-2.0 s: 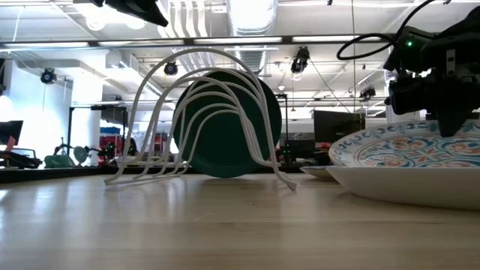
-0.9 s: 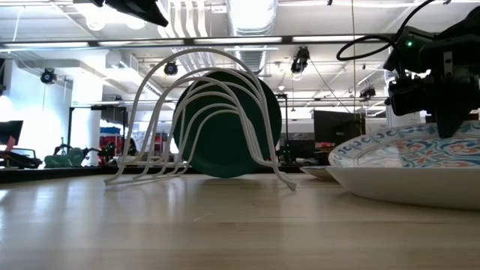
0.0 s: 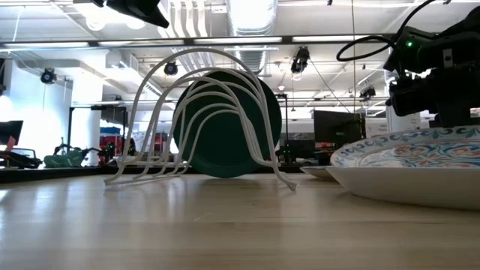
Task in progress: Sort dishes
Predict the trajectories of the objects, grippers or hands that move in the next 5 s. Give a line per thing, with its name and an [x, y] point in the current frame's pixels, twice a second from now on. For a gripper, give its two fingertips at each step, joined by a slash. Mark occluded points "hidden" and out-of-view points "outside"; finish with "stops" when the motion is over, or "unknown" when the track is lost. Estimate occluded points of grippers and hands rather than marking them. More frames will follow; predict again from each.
floral patterned plate: [441, 157] [442, 157] [443, 157] [448, 161] [451, 163] [455, 167] [457, 172] [457, 178] stops
robot's right gripper: [447, 127]/[450, 144] [450, 122]/[454, 145] [454, 117]/[460, 141] [468, 123]/[476, 145] [473, 125]/outside outside outside outside outside [390, 56]/[391, 75] [336, 29]/[338, 39]

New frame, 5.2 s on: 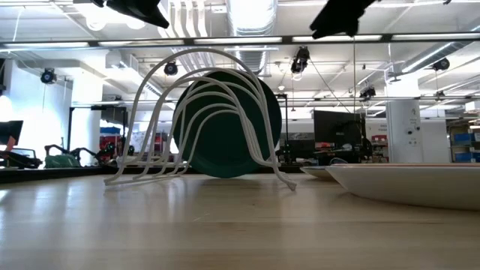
dark green plate: [227, 123] [227, 123] [227, 123] [227, 123] [226, 122] [228, 120] [237, 120] [248, 121] [259, 121] [262, 122] [263, 124]
white wire dish rack: [203, 121] [203, 121] [203, 121] [203, 121] [218, 120] [233, 119] [239, 120] [243, 121] [246, 122] stops
robot's left gripper: [168, 25]/[168, 25] [168, 25]/[168, 25] [168, 25]/[168, 25] [168, 25]/[168, 25] [168, 25]/[168, 25] [168, 25]/[168, 25] [168, 25]/[168, 25] [168, 25]/[168, 25] [173, 53]/[173, 53] [185, 72]/[188, 73] [193, 87]/[197, 86]
robot's right gripper: [312, 30]/[314, 38] [277, 66]/[279, 68] [261, 77]/[262, 79] [258, 85]/[259, 87] [258, 85]/[258, 85] [257, 80]/[257, 80] [255, 65]/[255, 66] [262, 45]/[262, 46] [260, 46]/[260, 46] [264, 50]/[264, 50] [267, 56]/[268, 56]

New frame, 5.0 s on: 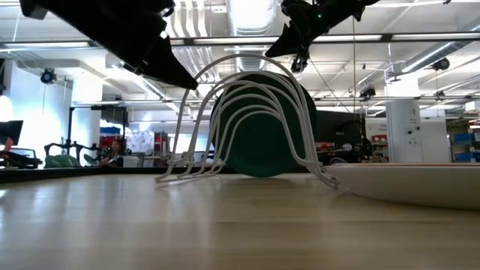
dark green plate: [263, 124] [263, 124] [262, 124] [257, 124] [253, 123] [251, 123] [249, 123] [248, 123] [248, 123] [250, 109] [253, 82]
robot's left gripper: [193, 87]/[197, 86] [198, 94]/[199, 94] [198, 98]/[198, 98] [197, 100]/[198, 100] [210, 91]/[210, 91] [210, 97]/[210, 97] [208, 99]/[208, 99] [207, 100]/[207, 100] [207, 101]/[207, 101] [206, 98]/[206, 98] [205, 95]/[206, 95]
robot's right gripper: [267, 56]/[268, 56] [270, 60]/[270, 60] [274, 68]/[275, 68] [271, 59]/[271, 59] [280, 71]/[281, 72] [277, 78]/[278, 81] [279, 70]/[279, 74] [274, 83]/[274, 86] [272, 88]/[272, 89] [277, 72]/[277, 72] [285, 50]/[286, 50]

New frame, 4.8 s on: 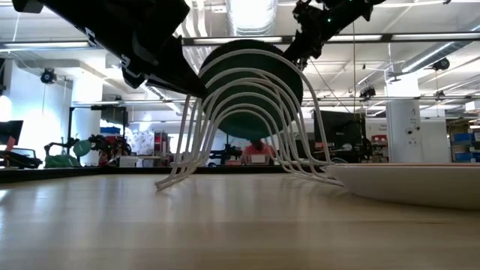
dark green plate: [251, 90] [257, 70] [260, 59] [263, 47] [271, 40] [278, 36] [295, 31] [322, 23] [354, 16] [382, 40] [371, 74]
white wire dish rack: [251, 121] [249, 119] [244, 119] [238, 118] [232, 117] [225, 116] stops
robot's left gripper: [205, 96]/[206, 96] [204, 94]/[207, 93] [203, 95]/[208, 93] [202, 96]/[208, 93] [200, 88]/[211, 85] [203, 75]/[214, 71] [204, 65]/[214, 59] [212, 43]/[221, 36] [217, 6]/outside [215, 1]/outside [209, 3]/[216, 7]
robot's right gripper: [281, 59]/[281, 59] [289, 43]/[290, 43] [291, 37]/[291, 37] [298, 25]/[298, 25] [306, 19]/[306, 20] [313, 16]/[313, 17] [319, 8]/[319, 8] [339, 19]/[339, 19] [360, 24]/[360, 24] [397, 32]/[397, 32] [372, 54]/[372, 54]

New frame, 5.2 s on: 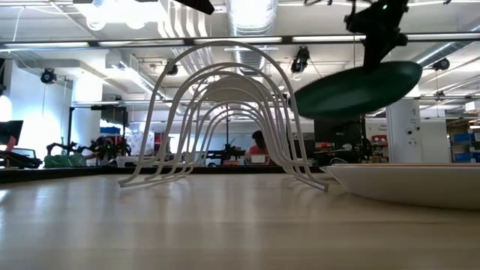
dark green plate: [357, 91] [359, 110] [361, 126] [365, 138] [375, 152] [381, 157] stops
robot's left gripper: [206, 5]/[213, 11] [200, 13]/[207, 17] [199, 15]/[206, 20] [199, 16]/[206, 20] [199, 16]/[206, 20] [199, 16]/[206, 20] [198, 16]/[205, 20] [198, 18]/[204, 23] [239, 3]/[247, 4] outside [163, 0]/outside
robot's right gripper: [367, 72]/[367, 72] [363, 95]/[363, 95] [362, 102]/[362, 102] [373, 125]/[373, 125] [374, 132]/[376, 132] [370, 133]/[374, 133] [366, 155]/[367, 155] [372, 163]/[372, 163] [358, 129]/[359, 130] outside outside

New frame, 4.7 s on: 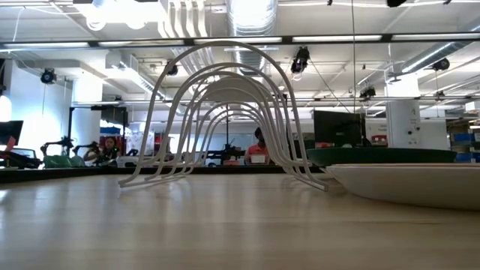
robot's left gripper: outside [166, 1]/outside [160, 20]/[161, 16] [150, 24]/[151, 21] [143, 37]/[148, 36] [101, 78]/[115, 84] [89, 101]/[101, 105] [77, 115]/[77, 116] stops
robot's right gripper: outside outside outside [393, 10]/[392, 10] [397, 46]/[396, 46] [397, 46]/[396, 47] [396, 51]/[396, 51] [392, 54]/[392, 54] stops

